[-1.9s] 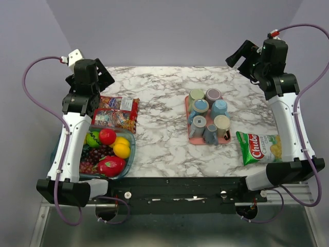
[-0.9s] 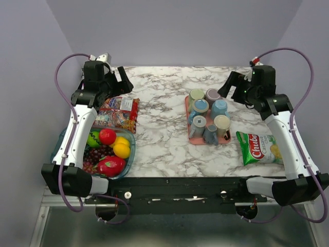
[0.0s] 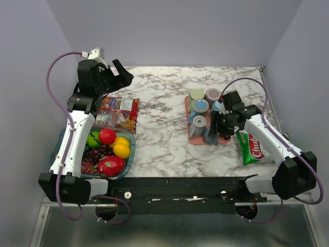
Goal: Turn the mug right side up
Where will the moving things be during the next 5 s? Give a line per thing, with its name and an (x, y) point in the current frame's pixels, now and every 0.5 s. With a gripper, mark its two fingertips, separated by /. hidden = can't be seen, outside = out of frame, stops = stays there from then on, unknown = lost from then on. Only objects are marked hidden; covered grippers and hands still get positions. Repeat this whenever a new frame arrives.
small grey-blue patterned mug: (210, 135) (210, 135) (210, 135) (210, 133) (213, 111) (205, 74) (191, 51) (187, 50) (186, 48) (186, 48) (188, 52)
robot's left gripper: (117, 81)/(132, 76) (118, 82)/(133, 76) (118, 82)/(133, 76) (118, 83)/(132, 78) (121, 82)/(135, 76) (151, 83)/(160, 84) (175, 70)/(178, 71) (185, 63)/(184, 63) (190, 63)/(189, 63) (189, 63)/(189, 63) (190, 66)/(190, 66)
robot's right gripper: (209, 135)/(220, 135) (211, 137)/(220, 137) (213, 139)/(216, 138) (213, 138)/(215, 138) (217, 116)/(219, 116) (207, 81)/(209, 81) (194, 60)/(195, 60) (188, 60)/(190, 59) (187, 58)/(189, 58) (187, 59)/(189, 58) (185, 64)/(192, 64)

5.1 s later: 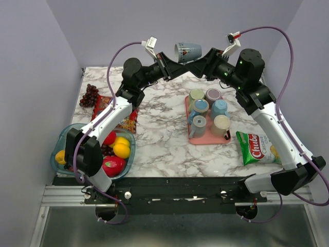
small grey-blue patterned mug: (188, 53) (169, 58) (151, 79) (147, 87) stops
robot's left gripper: (188, 67)/(189, 67) (169, 71)/(171, 71) (151, 89)/(153, 89) (146, 96)/(148, 96) (142, 97)/(152, 95) (137, 91)/(152, 89) (136, 98)/(151, 96) (133, 104)/(148, 103) (133, 106)/(148, 104) stops
robot's right gripper: (185, 65)/(194, 66) (193, 76)/(208, 81) (196, 87)/(212, 92) (194, 93)/(211, 98) (194, 93)/(211, 97) (197, 107)/(214, 110) (190, 122)/(207, 127) (190, 129)/(204, 136) (193, 129)/(201, 132) (196, 133)/(205, 137) (199, 132)/(205, 134)

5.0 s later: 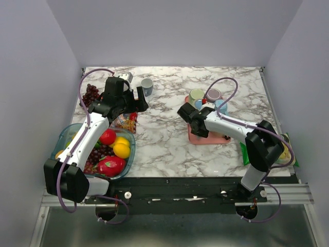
pale grey footed mug: hidden hidden (197, 115) (190, 88) (184, 60) (181, 51) (183, 48) (186, 56) (171, 74) (165, 89) (164, 86)
robot's left gripper: (133, 107)/(148, 106) (133, 109)/(148, 107) (139, 108)/(153, 107) (156, 97)/(165, 97) (172, 76)/(174, 76) (179, 68)/(179, 65) (179, 64)/(179, 64) (181, 68)/(181, 68) (167, 82)/(167, 82) (162, 97)/(163, 97) (163, 93)/(163, 93)
robot's right gripper: (199, 132)/(204, 134) (200, 132)/(201, 132) (199, 126)/(201, 126) (189, 92)/(190, 93) (184, 67)/(185, 67) (181, 63)/(181, 64) (182, 62)/(183, 62) (179, 73)/(192, 77) (193, 100)/(211, 106) (197, 109)/(214, 116) (197, 112)/(214, 118)

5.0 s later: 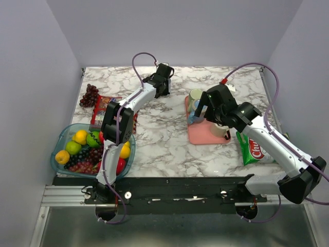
blue butterfly mug: (198, 111) (198, 111) (198, 111) (199, 111) (199, 112) (200, 113) (198, 109) (194, 76) (188, 53) (182, 43) (182, 44)
robot's left gripper: (163, 93)/(163, 93) (161, 92)/(169, 92) (152, 76)/(169, 76) (143, 88)/(161, 89) (149, 93)/(165, 94) (149, 93)/(165, 93) (150, 92)/(166, 92) (161, 85)/(173, 85) (173, 73)/(179, 72) (176, 62)/(178, 58) (179, 58)/(179, 57)
robot's right gripper: (197, 112)/(214, 118) (197, 113)/(215, 119) (190, 113)/(207, 119) (187, 110)/(201, 119) (193, 116)/(201, 121) (197, 119)/(198, 119) (197, 112)/(199, 113) (194, 84)/(196, 86) (185, 63)/(187, 65) (185, 55)/(186, 57) (183, 60)/(183, 61)

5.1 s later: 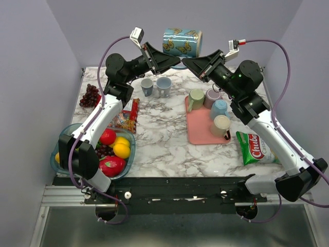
blue butterfly mug: (182, 44) (174, 62) (160, 84) (149, 102) (149, 106) (147, 104) stops
robot's left gripper: (179, 59)/(179, 58) (172, 71)/(173, 70) (153, 96)/(156, 96) (146, 107)/(149, 107) (146, 112)/(149, 112) (144, 110)/(147, 110) (136, 107)/(150, 107) (134, 97)/(150, 96) (138, 97)/(155, 96) stops
robot's right gripper: (183, 61)/(183, 62) (179, 72)/(189, 78) (185, 87)/(198, 95) (185, 92)/(199, 101) (188, 95)/(202, 104) (198, 104)/(214, 112) (209, 112)/(226, 120) (218, 134)/(236, 136) (214, 131)/(231, 129) (213, 131)/(225, 131) (216, 132)/(222, 132)

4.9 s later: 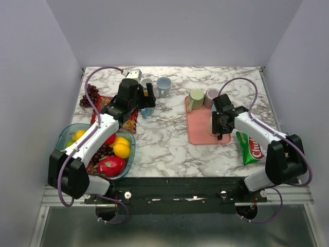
cream mug with black handle: (217, 126) (218, 125) (214, 116) (202, 81) (197, 63) (194, 57) (193, 57) (195, 64) (173, 84) (164, 102) (162, 107)
robot's left gripper: (139, 99)/(155, 98) (139, 99)/(155, 98) (139, 100)/(155, 98) (161, 92)/(172, 92) (180, 78)/(184, 78) (189, 76)/(189, 75) (190, 73)/(190, 73) (190, 77)/(190, 77) (168, 95)/(169, 95) (159, 109)/(161, 109) (160, 114)/(161, 114)
robot's right gripper: (215, 132)/(223, 133) (219, 133)/(219, 133) (218, 131)/(218, 131) (204, 92)/(204, 92) (198, 74)/(198, 74) (195, 72)/(195, 72) (193, 73)/(193, 73) (192, 81)/(196, 82) (192, 95)/(203, 98) (191, 100)/(204, 104) (191, 102)/(204, 106)

